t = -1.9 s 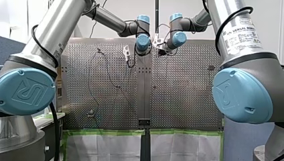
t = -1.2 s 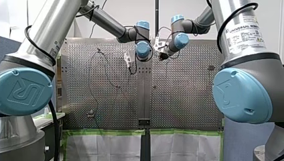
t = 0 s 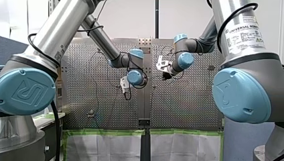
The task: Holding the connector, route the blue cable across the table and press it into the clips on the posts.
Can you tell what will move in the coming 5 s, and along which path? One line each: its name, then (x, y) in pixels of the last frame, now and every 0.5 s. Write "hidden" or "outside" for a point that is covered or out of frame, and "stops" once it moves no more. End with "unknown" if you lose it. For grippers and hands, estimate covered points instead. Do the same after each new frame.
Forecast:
blue cable with connector: (121, 78) (121, 79) (122, 79) (123, 79) (124, 79) (125, 79) (126, 79) stops
robot's left gripper: (143, 80) (142, 95) (146, 89) (149, 90) (149, 87) (146, 91) (147, 87) (146, 89) (150, 85) (159, 79) (167, 86)
robot's right gripper: (164, 77) (165, 83) (168, 86) (171, 85) (173, 87) (176, 86) (177, 85) (176, 84) (178, 84) (182, 84) (183, 85)

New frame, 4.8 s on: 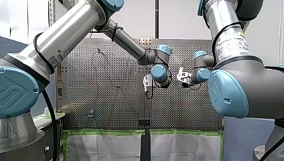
robot's left gripper: (166, 82) (166, 89) (169, 91) (169, 84) (167, 87) stops
robot's right gripper: (183, 84) (183, 84) (183, 84) (183, 84) (183, 84) (183, 83) (183, 83) (182, 79) stops

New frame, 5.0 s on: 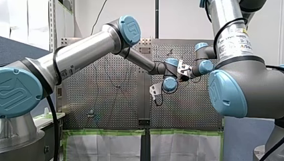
blue cable with connector: (128, 77) (128, 77) (128, 77) (128, 77) (129, 76) (129, 74) (129, 73) stops
robot's left gripper: (167, 87) (170, 86) (170, 85) (168, 85) (167, 76) (165, 70) (165, 62) (164, 59) (163, 56) (159, 59) (159, 59)
robot's right gripper: (181, 78) (180, 78) (180, 78) (180, 78) (182, 69) (181, 63) (181, 54) (182, 49) (182, 47) (182, 47) (185, 47)

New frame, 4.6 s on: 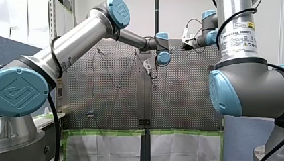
robot's left gripper: (159, 59) (160, 59) (162, 59) (166, 54) (161, 46) (154, 38) (152, 29) (151, 20) (170, 36) (177, 60) (169, 75)

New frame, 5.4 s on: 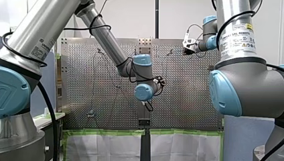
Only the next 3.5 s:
robot's left gripper: (161, 80) (152, 84) (143, 90) (132, 101) (117, 111) (109, 111) stops

